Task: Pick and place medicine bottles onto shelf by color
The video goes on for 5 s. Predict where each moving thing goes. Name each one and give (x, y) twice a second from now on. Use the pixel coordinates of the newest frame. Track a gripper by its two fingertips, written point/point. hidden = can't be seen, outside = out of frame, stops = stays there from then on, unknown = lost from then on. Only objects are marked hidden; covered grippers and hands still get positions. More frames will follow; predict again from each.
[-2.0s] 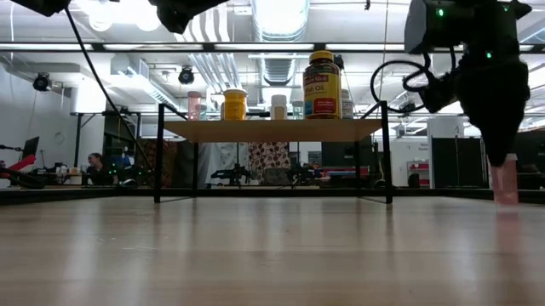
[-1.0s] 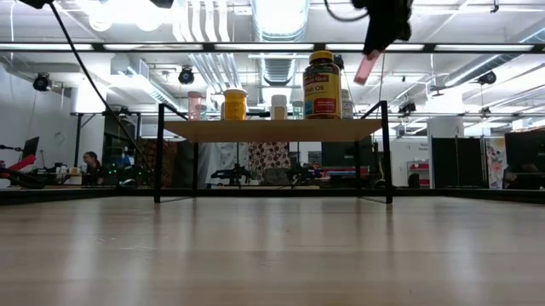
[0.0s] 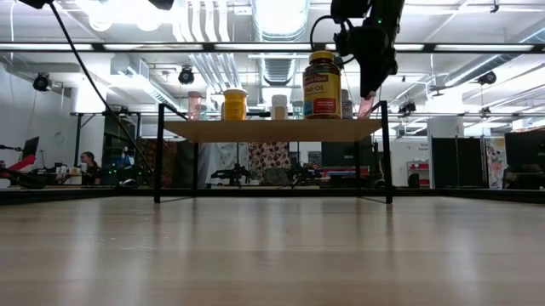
robot's left gripper: outside outside outside outside outside outside outside outside outside (157, 9)/outside (153, 7)/outside
robot's right gripper: (363, 98)/(365, 100) (363, 98)/(366, 100) (362, 95)/(364, 97) (360, 97)/(363, 100) (355, 96)/(359, 99) (346, 68)/(350, 73) (373, 1)/(370, 11) outside (364, 10)/(364, 10) (388, 28)/(388, 28) (413, 21)/(413, 21)

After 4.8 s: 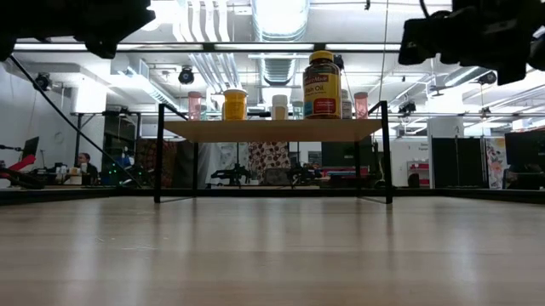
robot's left gripper: (155, 10)/outside (145, 22)/(139, 14) (133, 28)/(128, 19) (130, 29)/(125, 21) (131, 31)/(125, 22) (131, 31)/(126, 23) (132, 32)/(126, 24) (133, 35)/(127, 27) (134, 39)/(129, 32) stops
robot's right gripper: (405, 23)/(405, 23) (422, 25)/(422, 25) (430, 32)/(430, 32) (430, 64)/(430, 64) (409, 105)/(409, 105) (408, 108)/(408, 108) (419, 96)/(419, 96) (427, 89)/(427, 89) (429, 89)/(429, 89) (427, 90)/(427, 90) (426, 94)/(426, 94)

